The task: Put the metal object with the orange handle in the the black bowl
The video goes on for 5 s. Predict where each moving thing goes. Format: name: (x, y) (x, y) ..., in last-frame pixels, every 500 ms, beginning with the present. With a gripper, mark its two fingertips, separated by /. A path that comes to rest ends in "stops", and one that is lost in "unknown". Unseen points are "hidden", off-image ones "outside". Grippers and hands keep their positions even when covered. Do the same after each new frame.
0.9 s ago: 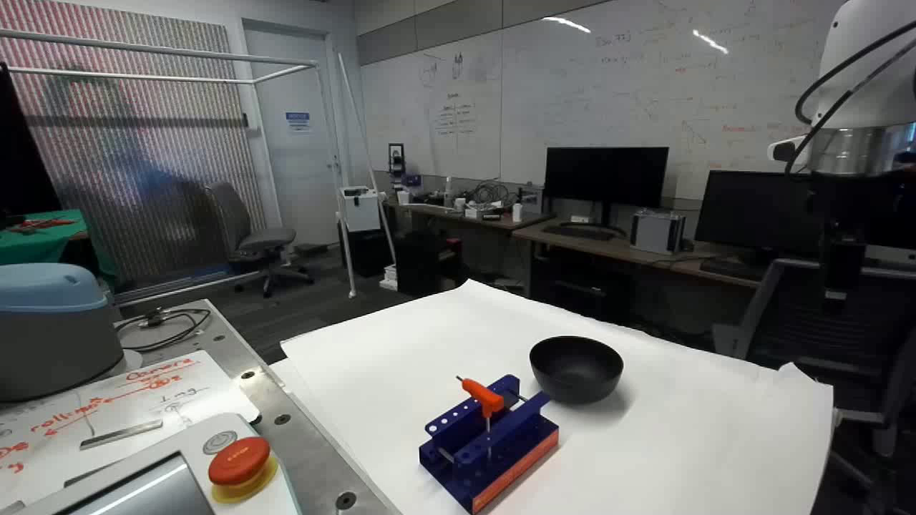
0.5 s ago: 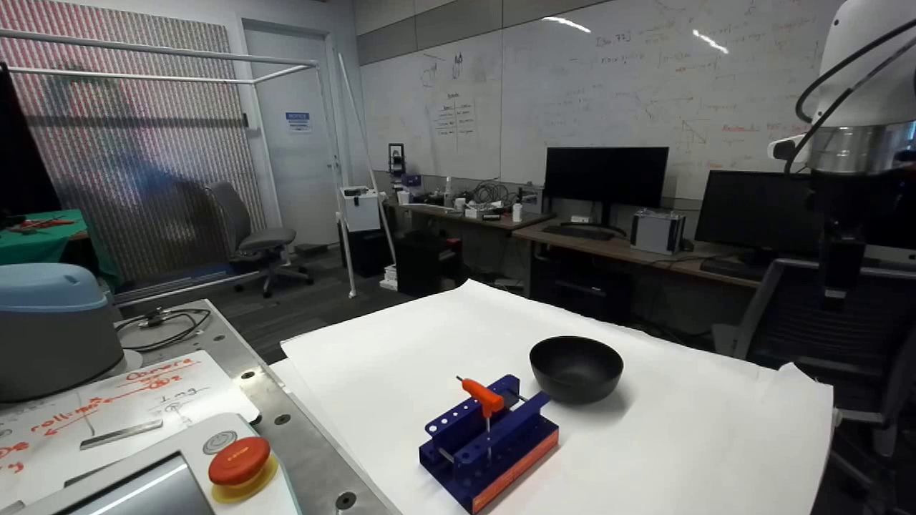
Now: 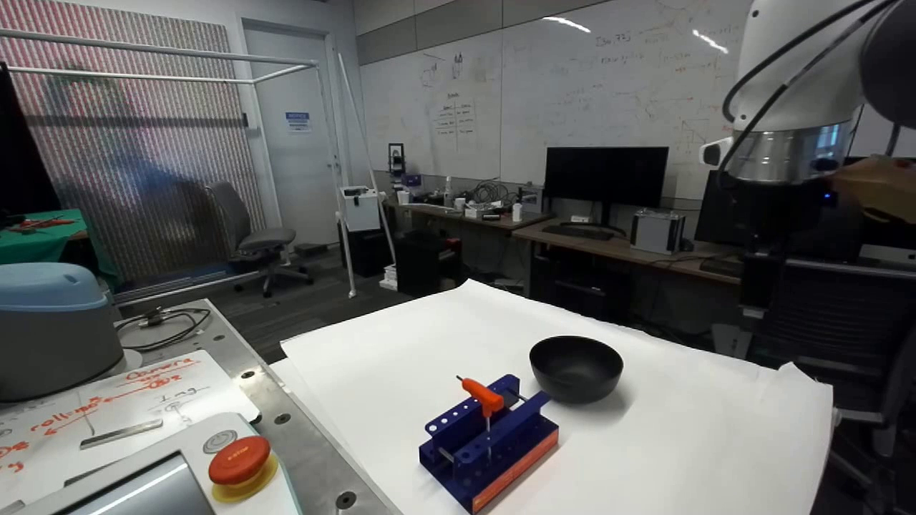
orange-handled metal hex key: (485, 403) (485, 403) (485, 403) (485, 403) (486, 404) (478, 395) (489, 340) (521, 301) (572, 335) (584, 357) (581, 374)
gripper: (765, 295)/(754, 330) (633, 319)/(613, 358) (547, 365)/(520, 406) (503, 385)/(468, 424) (488, 392)/(470, 409) (482, 391)/(473, 399) (461, 323)/(449, 330) (526, 277)/(516, 285) (577, 324)/(569, 333) (576, 334)/(569, 343) (572, 356)/(569, 359)

